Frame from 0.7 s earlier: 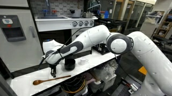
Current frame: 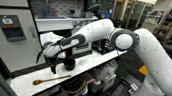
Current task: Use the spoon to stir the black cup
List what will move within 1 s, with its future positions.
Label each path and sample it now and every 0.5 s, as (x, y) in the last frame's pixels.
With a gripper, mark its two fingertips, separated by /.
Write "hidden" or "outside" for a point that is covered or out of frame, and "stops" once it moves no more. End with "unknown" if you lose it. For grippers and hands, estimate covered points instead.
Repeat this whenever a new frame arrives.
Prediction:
gripper: (55, 66)/(55, 73) (58, 55)/(58, 61) (70, 49)/(71, 55)

